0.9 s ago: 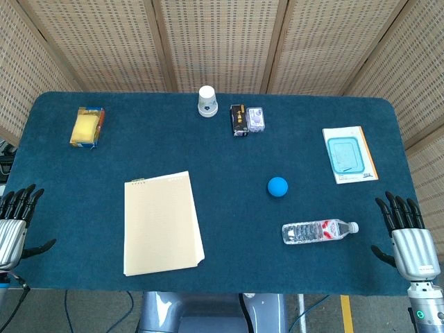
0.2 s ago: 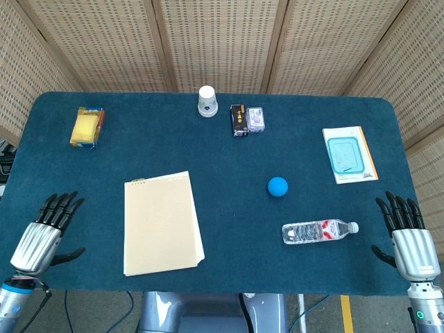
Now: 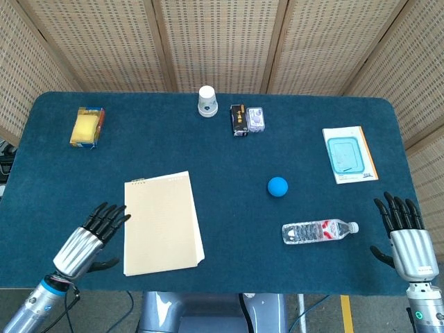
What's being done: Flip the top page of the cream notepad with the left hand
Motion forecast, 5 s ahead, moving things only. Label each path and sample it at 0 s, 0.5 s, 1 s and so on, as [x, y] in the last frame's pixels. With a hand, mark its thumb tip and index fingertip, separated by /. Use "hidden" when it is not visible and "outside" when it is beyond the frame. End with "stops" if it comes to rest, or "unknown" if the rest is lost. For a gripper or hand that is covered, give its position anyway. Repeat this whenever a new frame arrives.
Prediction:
cream notepad: [162, 224] [162, 224] [162, 224] [162, 224] [162, 220] [161, 216] [163, 207] [164, 203] [165, 199] stops
left robot hand: [119, 260]/[130, 216] [149, 277]/[173, 239] [153, 281]/[177, 243] [151, 276]/[172, 237] [148, 271]/[169, 232] [148, 263]/[166, 223] [145, 248]/[162, 210] [142, 241]/[161, 203] [145, 230]/[163, 191] [144, 229]/[148, 215] [138, 231]/[134, 226]

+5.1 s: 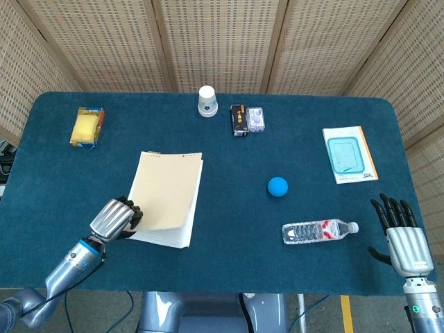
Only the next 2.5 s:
cream notepad: [165, 198] [157, 212] [155, 220] [155, 211] [146, 187] [145, 185]
left robot hand: [136, 232]/[132, 228] [118, 251]/[114, 247] [111, 245]/[103, 245] [110, 179]/[96, 187] [98, 129]/[86, 124] [96, 121]/[84, 69]

